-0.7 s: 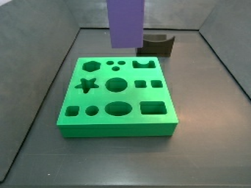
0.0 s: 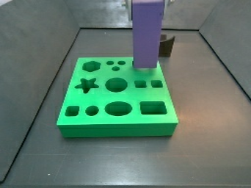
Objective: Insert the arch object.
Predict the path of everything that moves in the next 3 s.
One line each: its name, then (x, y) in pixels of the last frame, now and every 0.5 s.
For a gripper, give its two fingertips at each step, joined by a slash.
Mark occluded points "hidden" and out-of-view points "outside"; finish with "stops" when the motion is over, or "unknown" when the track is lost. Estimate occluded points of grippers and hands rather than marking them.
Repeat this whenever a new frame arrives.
purple arch block: (147, 33) (147, 33) (148, 33) (151, 33) (148, 35) (142, 42) (144, 49)
robot gripper: (130, 21)/(164, 20) (131, 22)/(164, 21) (132, 23)/(164, 22) (136, 24)/(168, 22) (133, 24)/(164, 23) (128, 33)/(157, 30) (130, 39)/(159, 37)

